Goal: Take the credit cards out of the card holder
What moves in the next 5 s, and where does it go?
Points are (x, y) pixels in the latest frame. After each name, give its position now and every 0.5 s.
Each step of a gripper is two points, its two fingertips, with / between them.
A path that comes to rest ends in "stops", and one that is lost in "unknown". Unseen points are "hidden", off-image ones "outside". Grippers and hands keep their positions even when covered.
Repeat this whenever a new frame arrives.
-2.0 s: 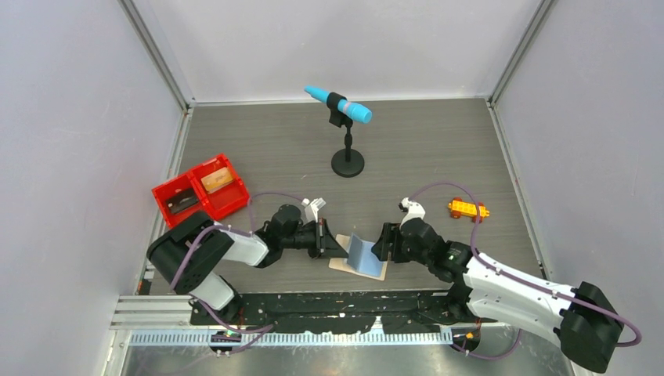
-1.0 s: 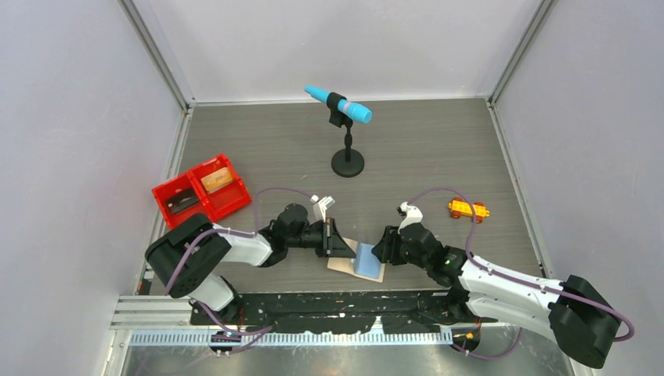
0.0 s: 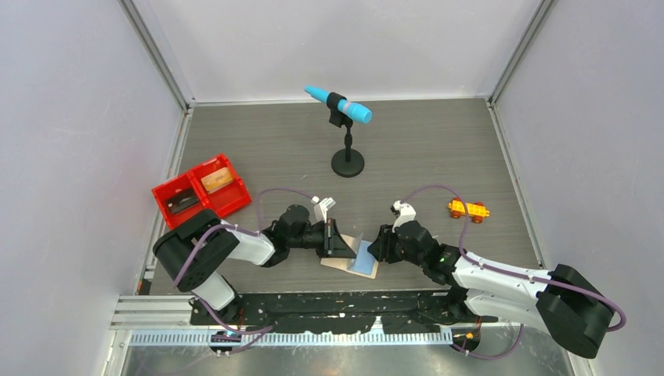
robot's left gripper: (356, 255)/(356, 255) (355, 255)/(356, 254) (355, 255)/(355, 255) (354, 256)/(355, 256) (353, 255)/(355, 255) (353, 256)/(355, 256) (353, 256)/(354, 256) (351, 256)/(353, 256) (338, 248)/(342, 248) (327, 247)/(332, 247) (345, 258)/(348, 258)

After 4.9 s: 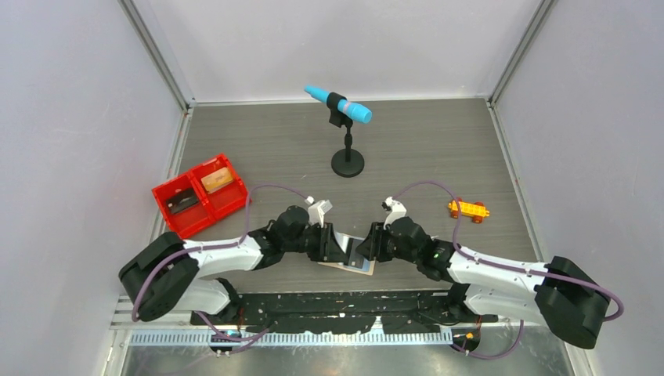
black credit card: (355, 252) (356, 252) (357, 252) (360, 252) (359, 252) (358, 251) (357, 250) (350, 245) (339, 236) (334, 237) (335, 246)
robot's left gripper: (344, 258)/(348, 258) (343, 256)/(346, 256) (346, 254)/(350, 253) (351, 252)/(354, 252) (352, 252)/(355, 251) (352, 250)/(353, 250) (349, 249)/(349, 248) (342, 244)/(342, 244) (331, 235)/(331, 234) (325, 236)/(325, 236) (327, 246)/(327, 246)
robot's right gripper: (357, 249)/(364, 248) (361, 253)/(368, 252) (363, 252)/(369, 251) (364, 252)/(371, 252) (365, 252)/(371, 252) (364, 251)/(370, 251) (364, 251)/(370, 250) (364, 249)/(371, 248) (366, 244)/(377, 241) (360, 236)/(373, 228) (346, 246)/(353, 237)

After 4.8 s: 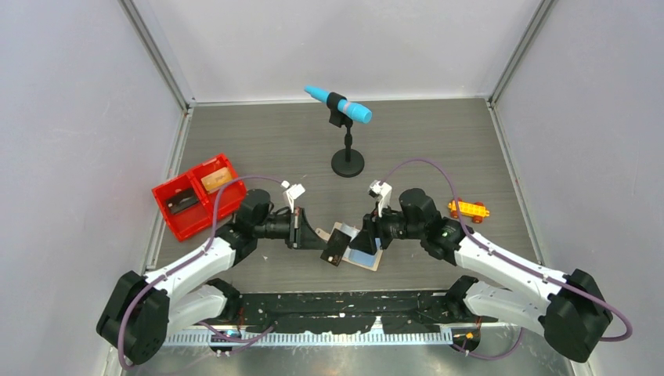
black credit card: (335, 247) (335, 244) (335, 239) (336, 221) (339, 212) (340, 209) (340, 209) (307, 188) (253, 180) (199, 182) (188, 190)
robot's left gripper: (326, 245)/(327, 245) (327, 246)/(328, 246) (322, 233)/(326, 235) (320, 221)/(324, 221) (323, 213)/(325, 213) (326, 212)/(326, 211) (327, 213)/(327, 213) (300, 188)/(300, 188) (239, 177)/(240, 177) (192, 183)/(193, 182) (172, 186)/(173, 185)
robot's right gripper: (350, 245)/(359, 234) (344, 242)/(345, 241) (344, 236)/(345, 236) (346, 220)/(347, 220) (350, 212)/(350, 212) (351, 211)/(352, 211) (351, 211)/(353, 212) (357, 220)/(364, 216) (359, 230)/(370, 219) (358, 238)/(369, 226) (357, 239)/(368, 225)

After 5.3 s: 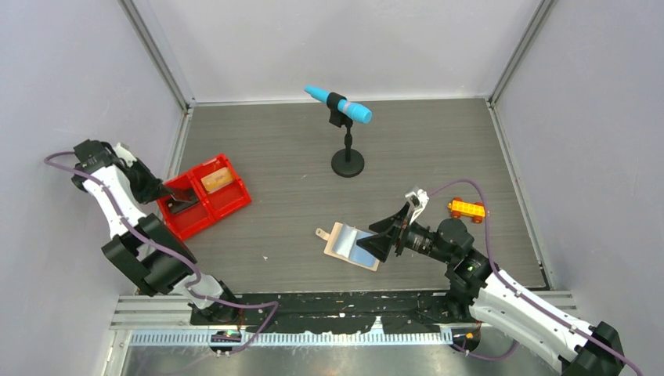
robot's left gripper: (171, 192)/(171, 191) (178, 189)/(179, 189) (177, 188)/(178, 187) (178, 186)/(179, 186) (180, 185)/(180, 184) (175, 188)/(176, 187) (168, 186)/(173, 184) (178, 176)/(185, 172) (213, 160)/(238, 150) (272, 182)/(296, 187) (280, 213)/(300, 220)
robot's right gripper: (358, 241)/(369, 226) (356, 239)/(369, 226) (353, 238)/(367, 226) (351, 236)/(366, 224) (350, 235)/(365, 224) (350, 234)/(365, 222) (350, 234)/(365, 222) (350, 231)/(367, 220) (371, 211)/(396, 207) (389, 206)/(417, 204) (401, 209)/(429, 207)

